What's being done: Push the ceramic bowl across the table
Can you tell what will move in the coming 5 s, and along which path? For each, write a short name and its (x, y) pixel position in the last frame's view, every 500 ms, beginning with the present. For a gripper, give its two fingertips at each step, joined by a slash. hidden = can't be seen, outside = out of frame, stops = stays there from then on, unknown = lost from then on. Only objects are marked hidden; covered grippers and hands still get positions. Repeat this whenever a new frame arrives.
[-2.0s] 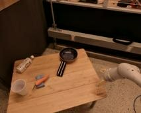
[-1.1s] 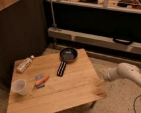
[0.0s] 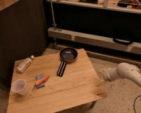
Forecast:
robot's right gripper: (95, 83)/(98, 70) (95, 83)/(98, 70) (93, 77)/(96, 65) (92, 74)/(95, 62) (93, 72)/(95, 64) (92, 57)/(93, 56) (85, 46)/(86, 45) (79, 47)/(79, 46) (75, 50)/(75, 50) (75, 50)/(75, 50) (75, 52)/(75, 48)

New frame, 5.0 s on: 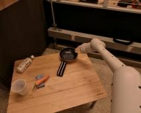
black ceramic bowl: (69, 55) (69, 55) (69, 55) (69, 55) (69, 55) (69, 55) (69, 58) (70, 60) (70, 61) stops
shiny black cylinder: (61, 69) (61, 69) (61, 69) (61, 69) (61, 69) (61, 69) (60, 71) (59, 72) (58, 73) stops
robot's right gripper: (75, 52)/(75, 48) (72, 49)/(72, 49) (73, 52)/(72, 51) (71, 55)/(71, 55) (69, 55)/(69, 54) (69, 57)/(69, 57) (66, 64)/(66, 63) (67, 65)/(67, 65) (68, 69)/(68, 69) (69, 67)/(69, 67) (70, 63)/(70, 63)

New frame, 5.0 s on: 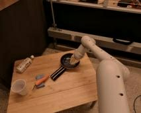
black ceramic bowl: (70, 61) (70, 61) (71, 63) (71, 66) (72, 68) (72, 70) (73, 66) (73, 63) (74, 61) stops
shiny black cylinder: (58, 73) (58, 73) (57, 74) (56, 75) (55, 76) stops
robot's right gripper: (70, 63)/(70, 63) (70, 65)/(69, 65) (69, 66)/(69, 66) (68, 70)/(67, 69) (66, 75)/(65, 74) (65, 76)/(65, 75) (66, 77)/(65, 77) (69, 73)/(69, 72) (71, 65)/(70, 64) (71, 63)/(70, 62) (71, 66)/(71, 65)

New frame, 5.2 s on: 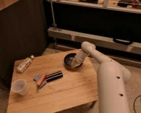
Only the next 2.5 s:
robot's right gripper: (71, 67)/(71, 66) (71, 67)/(71, 66) (71, 67)/(71, 66) (69, 69)/(69, 68) (68, 65)/(67, 64) (69, 64)/(69, 63)

